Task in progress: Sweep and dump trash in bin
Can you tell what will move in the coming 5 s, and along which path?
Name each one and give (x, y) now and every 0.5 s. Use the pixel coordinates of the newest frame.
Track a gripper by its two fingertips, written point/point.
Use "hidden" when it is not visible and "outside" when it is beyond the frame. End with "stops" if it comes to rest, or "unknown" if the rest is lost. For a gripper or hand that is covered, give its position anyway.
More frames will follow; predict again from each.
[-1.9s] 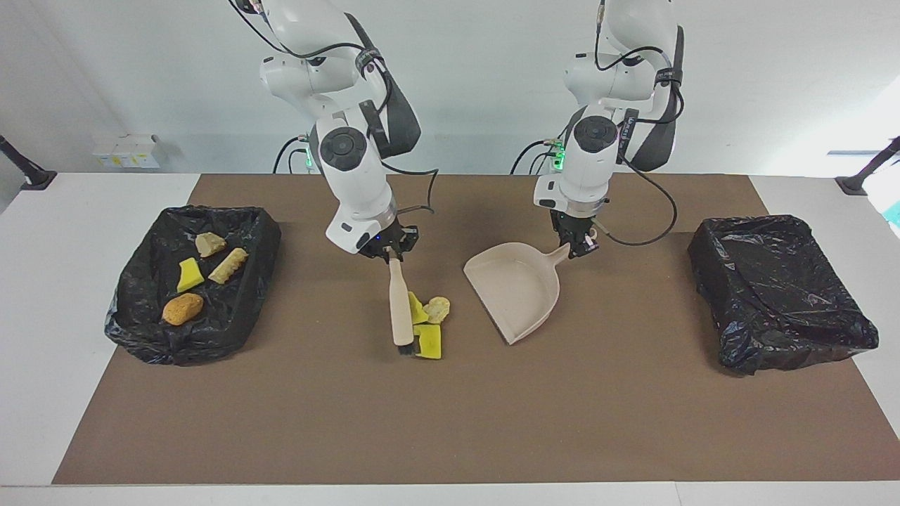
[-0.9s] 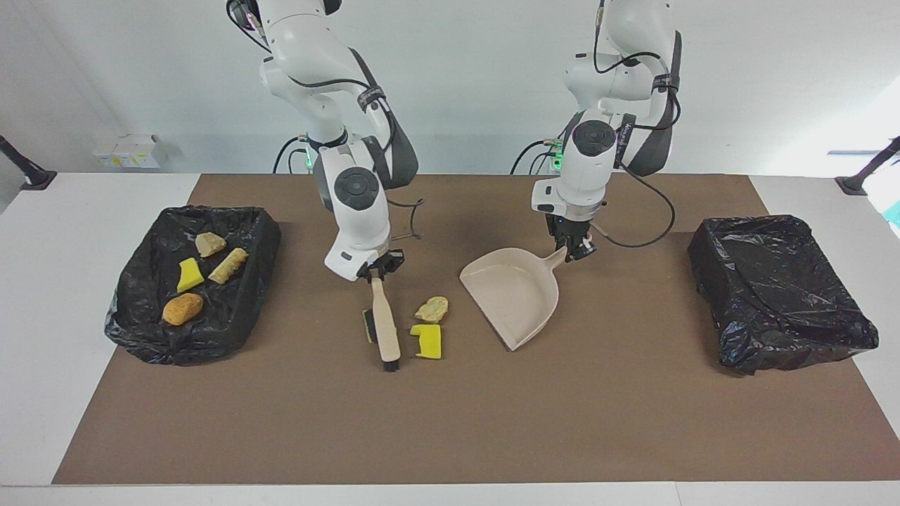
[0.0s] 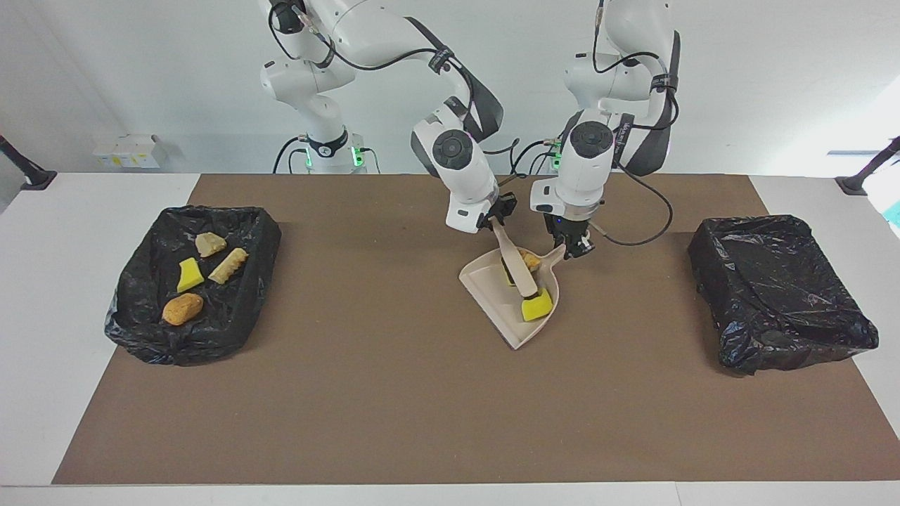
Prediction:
beige hand brush: (515, 260) (503, 256) (491, 254) (475, 249) (444, 242) (466, 219) (471, 215) (466, 211) stops
beige dustpan: (512, 294) (512, 294) (512, 294) (515, 295) (526, 299) (639, 286) (735, 272) (797, 248) (837, 243) (854, 246) (860, 245)
yellow sponge piece: (536, 305) (533, 302) (526, 298) (530, 299) (540, 302) (654, 287) (750, 274) (810, 250) (844, 247) (836, 253) (821, 258)
yellow and green sponge piece: (513, 275) (504, 277) (493, 280) (497, 280) (503, 287) (610, 278) (700, 269) (759, 247) (789, 247) (785, 265) (779, 274)
tan food scrap: (529, 263) (524, 267) (511, 274) (512, 274) (517, 278) (621, 265) (707, 254) (763, 232) (798, 233) (764, 258) (736, 266)
robot's left gripper: (559, 250)/(568, 258) (559, 250)/(568, 258) (559, 250)/(568, 258) (559, 250)/(568, 258) (594, 250)/(605, 257) (674, 222)/(689, 228) (767, 200)/(783, 204) (839, 166)/(856, 169) (884, 167)/outside outside outside
robot's right gripper: (491, 229)/(500, 225) (475, 219)/(484, 214) (466, 214)/(475, 209) (447, 203)/(457, 199) (431, 194)/(441, 193) (455, 179)/(465, 179) (461, 182)/(470, 181) (448, 180)/(481, 179) (416, 178)/(455, 175) (332, 194)/(377, 185) (254, 198)/(306, 193)

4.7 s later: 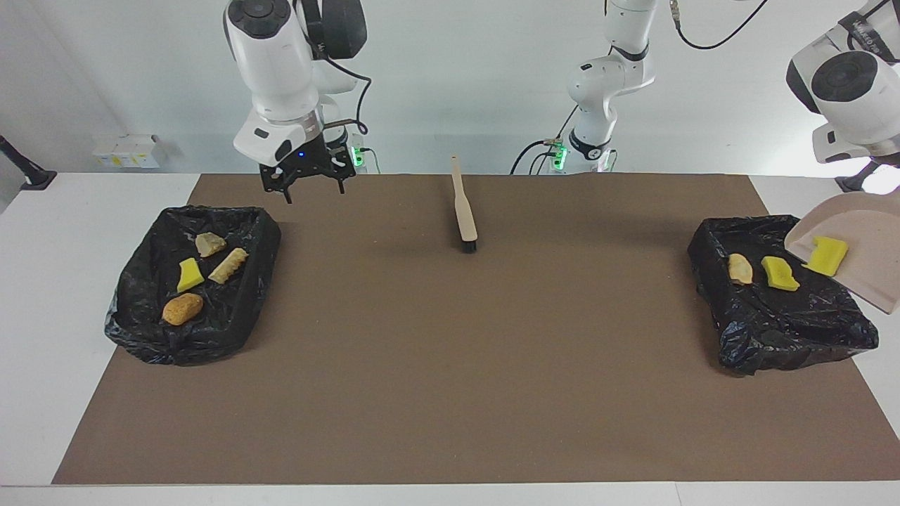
beige dustpan: (858, 246) (854, 247) (830, 255) (772, 271) (720, 283) (653, 293) (535, 311) (489, 333) (479, 344) (471, 347) (467, 350)
yellow sponge piece: (827, 254) (820, 259) hidden (823, 294) stops
robot's left gripper: outside outside outside (815, 197)/(834, 203) (698, 211)/(716, 214) (591, 237)/(607, 238) (496, 250)/(509, 250) (476, 273)/(490, 273) (463, 284)/(476, 284) (455, 289)/(478, 289) (480, 288)/(519, 284)
robot's right gripper: (294, 199)/(341, 190) (229, 194)/(282, 194) (205, 191)/(257, 194) (190, 185)/(242, 188) (198, 182)/(250, 183) stops

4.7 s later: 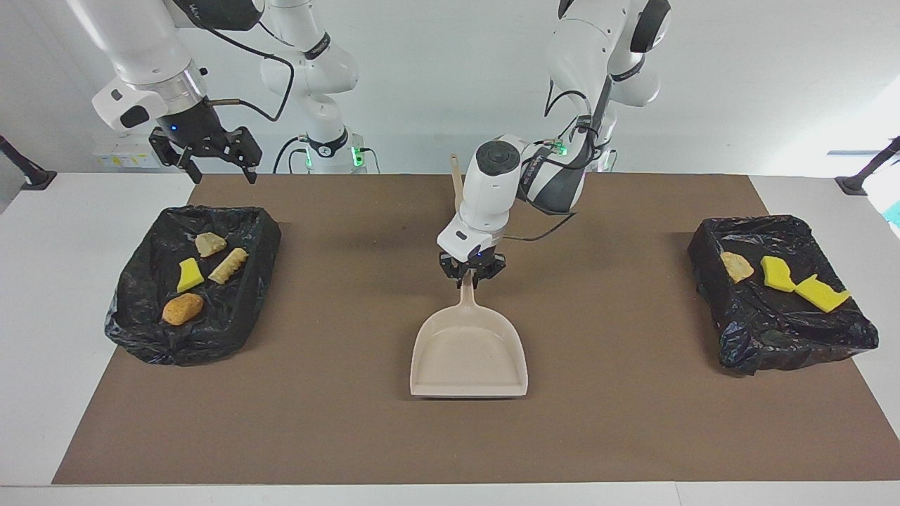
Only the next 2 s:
robot's left gripper: (452, 289)/(487, 288) (511, 283)/(551, 277) (602, 244)/(646, 241) (656, 214)/(701, 216) (691, 178)/(738, 179)

